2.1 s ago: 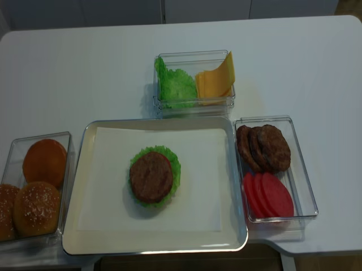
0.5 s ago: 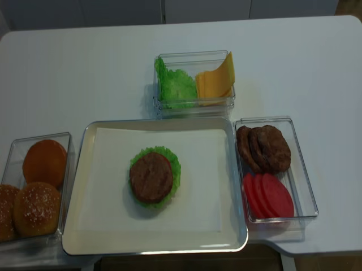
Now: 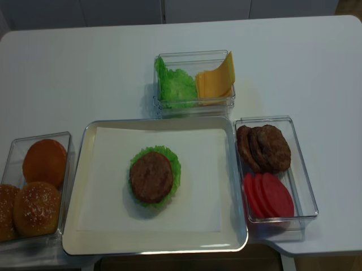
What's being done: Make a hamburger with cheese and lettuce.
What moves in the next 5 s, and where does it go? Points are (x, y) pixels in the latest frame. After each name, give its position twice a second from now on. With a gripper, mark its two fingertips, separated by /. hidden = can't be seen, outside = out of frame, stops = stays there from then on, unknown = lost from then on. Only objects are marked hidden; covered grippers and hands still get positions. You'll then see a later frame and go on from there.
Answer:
yellow cheese slice: (220, 79) (220, 79) (220, 79) (220, 79) (220, 79) (220, 79) (220, 79) (223, 76) (226, 72) (233, 58) (221, 82)
black robot gripper: outside outside outside (234, 54)/(235, 35) (229, 56)/(231, 37) (228, 58)/(229, 39) (228, 60)/(228, 42) (229, 57)/(229, 44) (230, 50)/(231, 45) (232, 31)/(233, 27) (215, 53)/(217, 48)

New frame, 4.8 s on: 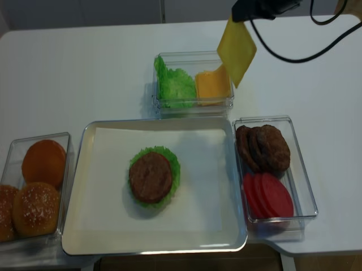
yellow cheese slice: (236, 50) (203, 114) (154, 157) (136, 175) (141, 180) (146, 183) (149, 181) (149, 179) stops
black robot gripper: (234, 20)/(235, 16) (193, 86)/(194, 80) (139, 132)/(140, 127) (122, 152)/(123, 147) (128, 158)/(129, 152) (135, 161)/(136, 156) (143, 160)/(144, 154) (145, 159)/(145, 153) (146, 158)/(146, 153) (147, 157)/(146, 152) (152, 158)/(143, 148)

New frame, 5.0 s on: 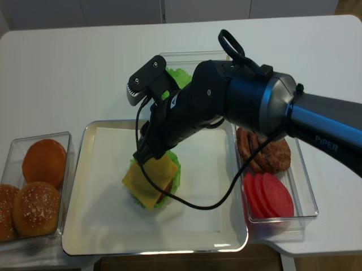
black robot gripper: (151, 158)/(143, 148) (161, 155)/(145, 144) (214, 127)/(196, 116) (276, 115)/(259, 101) (320, 120)/(305, 102) outside outside outside outside outside outside

